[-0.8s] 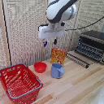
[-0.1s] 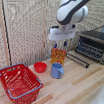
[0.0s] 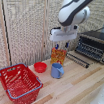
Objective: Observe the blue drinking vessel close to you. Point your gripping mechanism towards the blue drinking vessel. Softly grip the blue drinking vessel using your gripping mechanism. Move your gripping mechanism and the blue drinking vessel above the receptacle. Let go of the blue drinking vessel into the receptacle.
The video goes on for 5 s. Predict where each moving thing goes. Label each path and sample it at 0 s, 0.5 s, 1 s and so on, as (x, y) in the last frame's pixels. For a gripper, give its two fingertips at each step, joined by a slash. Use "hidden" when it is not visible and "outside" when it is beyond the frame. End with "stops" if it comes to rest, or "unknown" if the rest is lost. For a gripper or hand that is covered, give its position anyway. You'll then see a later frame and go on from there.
blue mug: (57, 71) (57, 71) (57, 71) (57, 71) (58, 70) (56, 65) (54, 56) (49, 46) (41, 37) (28, 47) (18, 59)
gripper: (67, 47)/(58, 48) (67, 56)/(58, 57) (68, 65)/(59, 66) (66, 68)/(58, 69) (63, 68)/(60, 69) (61, 65)/(61, 65) (60, 56)/(60, 56) (54, 46)/(54, 46) (46, 37)/(46, 37) (35, 38)/(35, 38) (24, 57)/(23, 57)

